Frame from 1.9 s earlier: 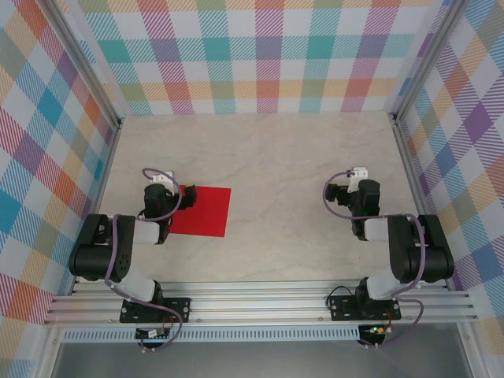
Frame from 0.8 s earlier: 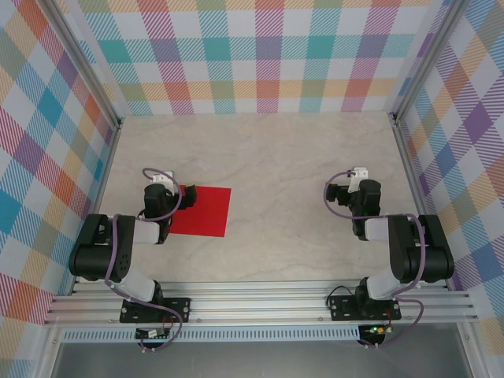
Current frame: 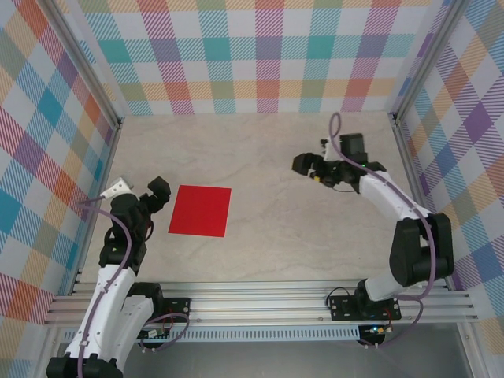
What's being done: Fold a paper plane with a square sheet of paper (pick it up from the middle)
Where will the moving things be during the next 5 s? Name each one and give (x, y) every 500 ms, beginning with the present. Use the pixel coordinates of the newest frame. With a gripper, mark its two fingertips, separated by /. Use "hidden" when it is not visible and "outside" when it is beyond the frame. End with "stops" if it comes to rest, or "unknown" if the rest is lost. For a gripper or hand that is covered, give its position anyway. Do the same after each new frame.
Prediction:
red square paper sheet: (201, 210) (201, 210) (207, 212) (237, 213) (268, 209) (270, 211) (271, 216) stops
robot's left gripper: (136, 195)/(158, 179) (151, 225)/(171, 206) (150, 230)/(170, 211) (159, 229)/(178, 211) (180, 229)/(199, 215) (176, 227)/(196, 213) (177, 224)/(196, 211) (179, 218)/(197, 203) (203, 223)/(224, 212) stops
robot's right gripper: (292, 166)/(310, 175) (213, 197)/(232, 200) (197, 214)/(217, 216) (234, 222)/(253, 220) (266, 208)/(287, 206) (250, 207)/(270, 205) (255, 219)/(275, 215) (266, 194)/(293, 191) (262, 213)/(289, 214) (262, 218)/(288, 217) (260, 221)/(287, 219)

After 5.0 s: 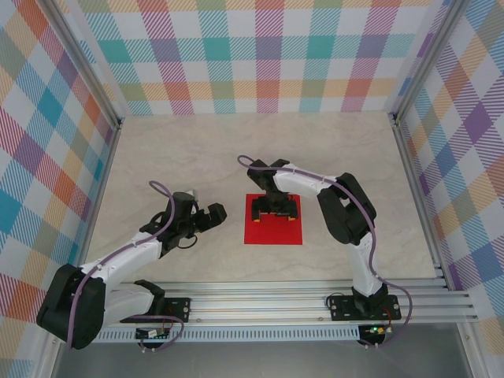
red square paper sheet: (273, 219) (273, 219) (273, 219) (273, 219) (273, 219) (273, 219) (273, 219) (274, 220) (257, 212) (258, 215) (269, 218)
robot's left gripper: (201, 222)/(223, 213) (201, 221)/(223, 212) (200, 222)/(223, 212) (201, 223)/(223, 213) (201, 222)/(223, 213) (201, 221)/(223, 212) (201, 221)/(223, 212) (200, 221)/(223, 212) (199, 223)/(222, 214) (201, 219)/(223, 210) (211, 217)/(233, 209)
robot's right gripper: (260, 221)/(287, 219) (261, 220)/(286, 219) (260, 220)/(286, 218) (260, 217)/(286, 215) (260, 218)/(286, 216) (261, 218)/(285, 216) (260, 218)/(285, 216) (265, 218)/(281, 217) (256, 210)/(268, 210) (259, 209)/(271, 214) (273, 214)/(293, 219)

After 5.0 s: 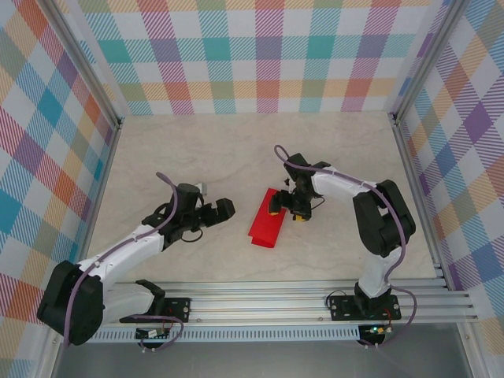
robot's left gripper: (211, 217)/(232, 209) (223, 216)/(241, 210) (227, 213)/(242, 208) (228, 213)/(242, 209) (229, 212)/(242, 207) (229, 212)/(242, 208) (231, 211)/(243, 207) (232, 213)/(243, 210) (233, 214)/(243, 210) (245, 216)/(248, 215) (251, 215)/(254, 215)

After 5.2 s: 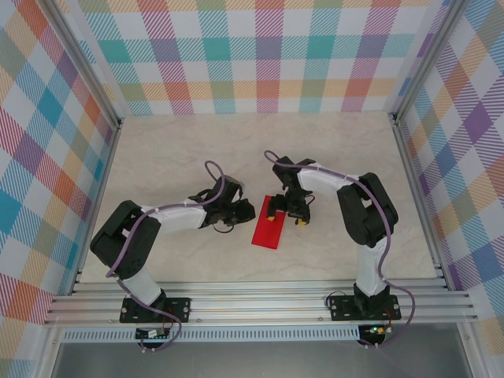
robot's left gripper: (252, 216)/(254, 215) (260, 216)/(261, 216) (265, 218)/(265, 218) stops
robot's right gripper: (274, 220)/(297, 223) (274, 220)/(297, 224) (274, 220)/(297, 224) (272, 219)/(296, 223) (276, 207)/(294, 213) (273, 216)/(275, 217) (278, 226)/(279, 227) (277, 226)/(280, 227) (279, 231)/(281, 233) (276, 236)/(279, 237) (277, 236)/(280, 238)

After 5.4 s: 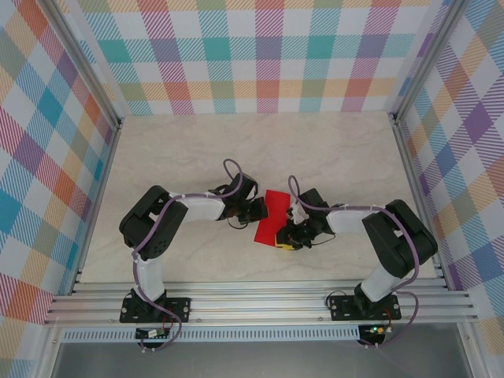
robot's left gripper: (266, 216)/(267, 216) (267, 216)/(267, 216) (267, 217)/(267, 217) (267, 217)/(267, 217) (267, 216)/(267, 216) (267, 216)/(267, 216) (267, 217)/(267, 217) (268, 216)/(268, 216) (268, 216)/(268, 216) (268, 216)/(268, 216) (252, 217)/(258, 216)
robot's right gripper: (275, 245)/(278, 246) (279, 224)/(282, 225) (281, 223)/(283, 225) (280, 209)/(283, 211) (283, 213)/(286, 215) (284, 203)/(287, 205) (285, 201)/(289, 203) (287, 198)/(291, 200) (289, 192)/(292, 195) (290, 193)/(296, 196) (293, 206)/(301, 211)

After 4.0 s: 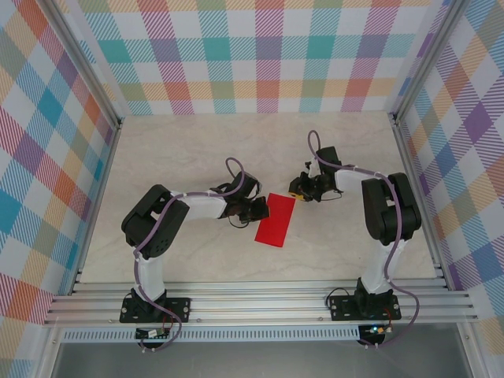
red square paper sheet: (276, 220) (275, 220) (275, 220) (274, 220) (274, 220) (273, 220) (272, 219) (272, 214) (267, 208) (271, 220) (272, 221)
robot's left gripper: (268, 216)/(268, 216) (268, 216)/(268, 216) (252, 217)/(259, 215) (244, 223)/(252, 221) (244, 223)/(252, 221) (244, 223)/(252, 221) (241, 223)/(250, 220) (222, 221)/(233, 217) (215, 229)/(226, 224) (219, 229)/(231, 224) (219, 225)/(230, 219)
robot's right gripper: (289, 192)/(292, 195) (290, 193)/(296, 197) (293, 205)/(302, 210) (285, 213)/(293, 218) (281, 215)/(289, 220) (279, 215)/(285, 219) (280, 216)/(282, 217) (277, 208)/(278, 209) (273, 203)/(275, 204) (276, 215)/(283, 218) (273, 218)/(293, 215)

